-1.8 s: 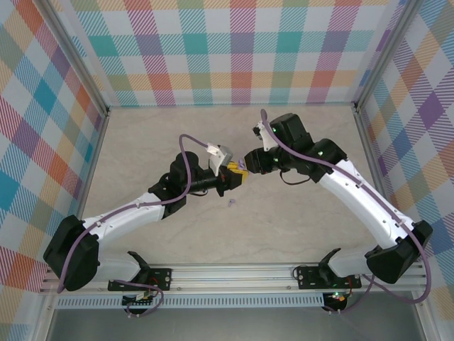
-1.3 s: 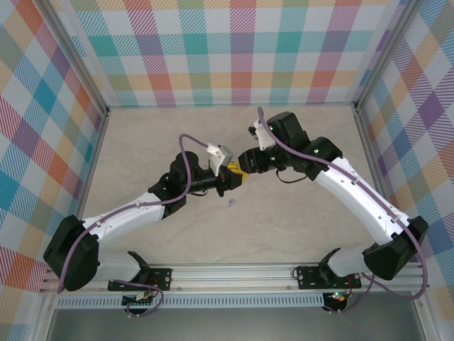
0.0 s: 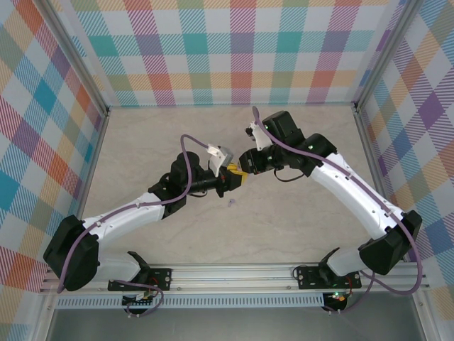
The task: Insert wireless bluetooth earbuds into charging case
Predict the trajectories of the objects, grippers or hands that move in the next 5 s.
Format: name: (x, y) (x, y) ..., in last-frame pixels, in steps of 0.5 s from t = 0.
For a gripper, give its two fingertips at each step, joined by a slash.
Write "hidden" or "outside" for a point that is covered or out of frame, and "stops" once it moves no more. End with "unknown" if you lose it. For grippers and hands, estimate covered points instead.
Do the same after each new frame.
purple charging case: (243, 168) (243, 166) (242, 164) (242, 160) (242, 158) (242, 159) (244, 160) (245, 162) (244, 161) stops
robot's right gripper: (244, 162)/(249, 161) (246, 162)/(250, 160) (247, 159)/(251, 158) (246, 157)/(250, 156) (244, 160)/(252, 158) (249, 158)/(259, 154) (255, 157)/(260, 156) (259, 158)/(265, 156) (254, 155)/(258, 154) (251, 157)/(255, 156) (250, 158)/(254, 157)

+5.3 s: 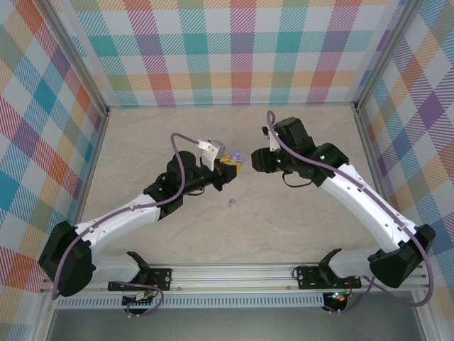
purple charging case: (236, 158) (214, 156) (206, 158) (207, 159) (207, 159) (208, 160) (208, 160) (208, 160) (208, 161) (214, 165) (220, 170)
purple earbud: (239, 156) (216, 155) (209, 158) (210, 159) (211, 159) (211, 160) (211, 160) (211, 160) (211, 161) (217, 165) (223, 170)
robot's left gripper: (235, 160)/(238, 163) (212, 159)/(215, 162) (204, 163)/(208, 166) (205, 163)/(209, 166) (206, 163)/(209, 166) (206, 163)/(209, 166) (206, 163)/(209, 166) (206, 163)/(209, 166) (206, 164)/(210, 167) (212, 166)/(216, 169) (217, 174)/(221, 175)
robot's right gripper: (258, 157)/(268, 155) (246, 183)/(255, 182) (231, 200)/(241, 201) (230, 203)/(238, 204) (228, 198)/(235, 198) (227, 201)/(234, 198) (229, 201)/(236, 197) (229, 201)/(235, 197) (231, 199)/(235, 197) (242, 196)/(246, 195) (256, 190)/(260, 191)

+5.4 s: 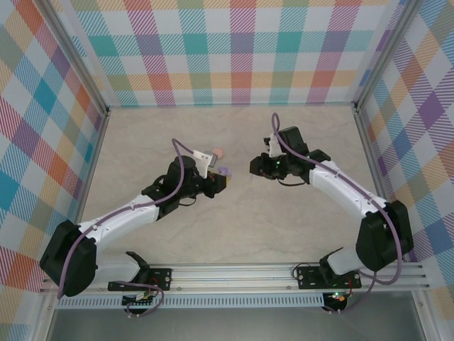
purple charging case: (225, 173) (229, 171) (233, 169) stops
purple earbud: (228, 174) (231, 172) (236, 169) (237, 170) (238, 171) (238, 171) hidden hidden hidden (237, 168) hidden
robot's left gripper: (223, 175)/(226, 177) (229, 173)/(232, 176) (233, 172)/(235, 175) stops
robot's right gripper: (252, 169)/(256, 170) (245, 158)/(249, 159) (240, 160)/(244, 160) (239, 160)/(243, 160) (238, 160)/(242, 160) (237, 161)/(241, 161) (235, 163)/(239, 162) (235, 163)/(242, 163) (237, 163)/(246, 162) stops

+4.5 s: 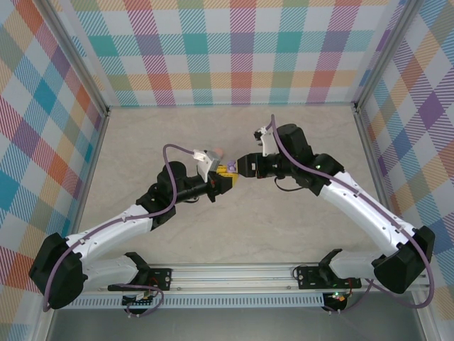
purple charging case: (234, 168) (234, 168) (235, 169) (238, 170) (241, 169) (242, 168) (243, 162) hidden hidden hidden (243, 172)
robot's left gripper: (234, 170)/(237, 174) (234, 172)/(237, 176) (234, 172)/(237, 176) (237, 173)/(239, 177) (241, 172)/(243, 176) (243, 170)/(245, 174) (243, 166)/(246, 168) (241, 155)/(245, 156) (243, 170)/(247, 170) (241, 173)/(245, 173) (233, 171)/(247, 171)
robot's right gripper: (239, 163)/(248, 162) (238, 164)/(248, 163) (248, 157)/(258, 156) (251, 160)/(253, 160) (244, 163)/(245, 163) (247, 161)/(248, 161) (262, 161)/(265, 161) (273, 167)/(277, 167) (274, 168)/(278, 168) (273, 170)/(278, 171) (275, 172)/(282, 172)

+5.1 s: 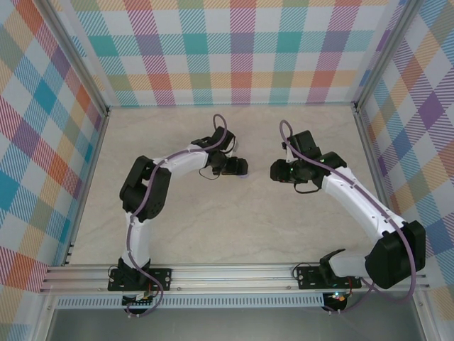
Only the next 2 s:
robot's left gripper: (227, 170)/(243, 171) (203, 161)/(222, 165) (160, 164)/(184, 169) (141, 172)/(167, 173) (148, 169)/(173, 171)
robot's right gripper: (277, 172)/(285, 173) (295, 173)/(307, 174) (322, 179)/(334, 181) (324, 182)/(337, 186) (314, 169)/(328, 172)

